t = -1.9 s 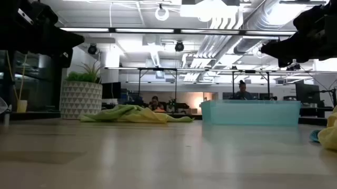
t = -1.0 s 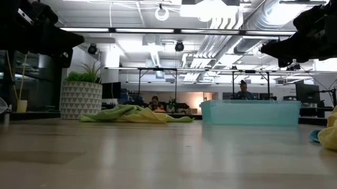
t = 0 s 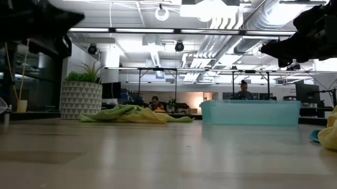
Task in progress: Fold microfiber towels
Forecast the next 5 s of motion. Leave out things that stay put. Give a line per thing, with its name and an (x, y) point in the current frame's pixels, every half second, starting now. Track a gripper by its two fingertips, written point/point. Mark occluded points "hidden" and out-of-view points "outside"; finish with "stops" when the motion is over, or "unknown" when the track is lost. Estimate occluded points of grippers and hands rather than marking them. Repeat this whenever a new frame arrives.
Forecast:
green microfiber towel: (126, 113) (126, 113) (126, 113) (126, 113) (126, 113) (116, 100) (112, 85) (112, 76) (125, 68) (127, 69) (115, 74)
yellow microfiber towel: (138, 115) (138, 115) (138, 115) (138, 115) (138, 115) (137, 116) (127, 117) (119, 118) stops
robot's left gripper: (84, 4)/(84, 3) (114, 25)/(114, 25) (85, 90)/(91, 88) (81, 105)/(90, 107) (80, 114)/(84, 115) (82, 77)/(82, 77) (117, 10)/(117, 10) outside outside outside outside
robot's right gripper: (261, 51)/(261, 51) (261, 51)/(261, 51) (261, 51)/(261, 51) (261, 51)/(261, 51) (261, 51)/(261, 51) (261, 51)/(261, 51) (261, 51)/(261, 51) (261, 47)/(261, 47) (260, 15)/(260, 15) (223, 26)/(223, 26) (191, 74)/(189, 81)

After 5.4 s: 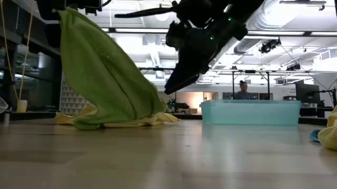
green microfiber towel: (105, 79) (105, 80) (105, 80) (106, 80) (129, 73) (148, 90) (158, 112) (156, 107) (154, 77) (155, 79) (157, 81)
yellow microfiber towel: (118, 118) (118, 118) (118, 118) (118, 118) (118, 118) (118, 118) (118, 118) (131, 114) stops
robot's left gripper: outside outside outside outside outside (109, 47)/(109, 47) (111, 111)/(111, 111) (123, 103)/(123, 103) (134, 51)/(134, 51) (123, 39)/(123, 39) (117, 35)/(117, 35)
robot's right gripper: (167, 89)/(167, 93) (163, 99)/(164, 102) (160, 103)/(162, 105) (160, 99)/(160, 100) (183, 20)/(183, 20) (203, 32)/(203, 32) (197, 72)/(197, 72) (192, 71)/(192, 71) (188, 43)/(188, 43) (195, 27)/(195, 27) (198, 24)/(198, 24)

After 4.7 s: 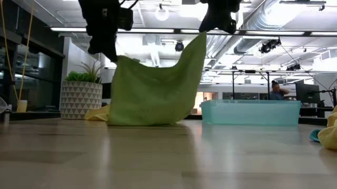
green microfiber towel: (156, 90) (159, 74) (158, 64) (150, 72) (148, 92) (150, 114) (152, 122) (151, 125) stops
robot's left gripper: (114, 51)/(114, 51) (113, 20)/(113, 20) (98, 10)/(98, 10) (56, 4)/(56, 4) (24, 46)/(24, 46) (66, 83)/(66, 83) (72, 93)/(73, 93) (77, 95)/(78, 95) (92, 60)/(94, 55) (84, 58)/(83, 47) (88, 62)/(84, 53)
robot's right gripper: (201, 32)/(201, 32) (200, 13)/(200, 13) (209, 9)/(209, 9) (236, 30)/(236, 30) (261, 64)/(261, 64) (227, 88)/(227, 88) (221, 103)/(221, 103) (215, 102)/(220, 104) (210, 81)/(218, 87) (204, 69)/(211, 78) (208, 53)/(208, 65)

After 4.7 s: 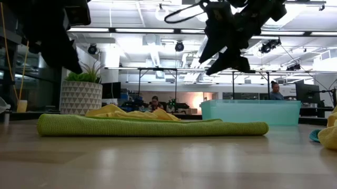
green microfiber towel: (151, 127) (151, 127) (151, 127) (151, 127) (152, 127) (154, 127) (158, 124) (162, 112) (167, 115) (168, 118) (167, 120)
robot's left gripper: (81, 59)/(77, 48) (93, 64)/(90, 55) (95, 54)/(90, 40) (73, 95)/(59, 88) (66, 121)/(52, 123) (59, 123)/(56, 123) (45, 119)/(45, 119) (68, 83)/(68, 83) (93, 92)/(93, 92) (95, 92)/(95, 92) (92, 85)/(91, 82)
robot's right gripper: (200, 63)/(206, 74) (230, 60)/(224, 71) (259, 92)/(243, 96) (250, 98)/(236, 100) (252, 99)/(237, 102) (253, 135)/(237, 132) (257, 135)/(256, 135) (250, 97)/(250, 97) (240, 108)/(240, 108) (238, 109)/(238, 109) (228, 91)/(230, 98)

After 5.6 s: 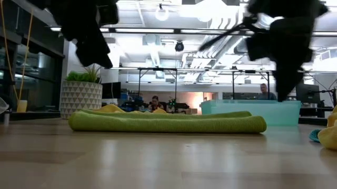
green microfiber towel: (166, 122) (166, 122) (166, 122) (166, 122) (170, 121) (184, 119) (194, 116) (187, 114) (178, 112) (171, 112) (170, 114)
robot's left gripper: (112, 53)/(109, 38) (91, 59)/(89, 44) (74, 92)/(71, 83) (62, 117)/(56, 112) (65, 114)/(60, 109) (87, 114)/(84, 110) (117, 120)/(117, 120) (127, 118)/(127, 118) (129, 117)/(129, 117) stops
robot's right gripper: (279, 92)/(281, 101) (270, 93)/(283, 108) (248, 116)/(262, 129) (239, 119)/(254, 133) (248, 128)/(249, 129) (268, 104)/(268, 105) (252, 86)/(252, 86) (207, 81)/(207, 81) (156, 84)/(156, 84) (142, 88)/(142, 88) (141, 86)/(143, 89)

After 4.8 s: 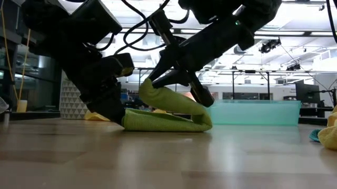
green microfiber towel: (171, 112) (170, 117) (170, 118) (169, 118) (165, 118) (161, 118) (152, 119) (147, 119) (151, 118) (149, 117) (146, 115)
robot's left gripper: (131, 116)/(131, 116) (131, 116)/(131, 116) (125, 85)/(125, 85) (157, 79)/(157, 79) (152, 109)/(152, 109) (141, 111)/(141, 111) (127, 109)/(127, 109) (121, 117)/(121, 117) (134, 115)/(134, 115) (124, 120)/(124, 120) (127, 115)/(127, 115)
robot's right gripper: (143, 88)/(143, 88) (132, 66)/(142, 85) (200, 67)/(208, 80) (214, 92)/(214, 93) (200, 122)/(200, 122) (200, 87)/(200, 87) (204, 102)/(214, 114) (175, 105)/(194, 133) (160, 112)/(178, 136) (165, 111)/(172, 119) (170, 108)/(170, 109)

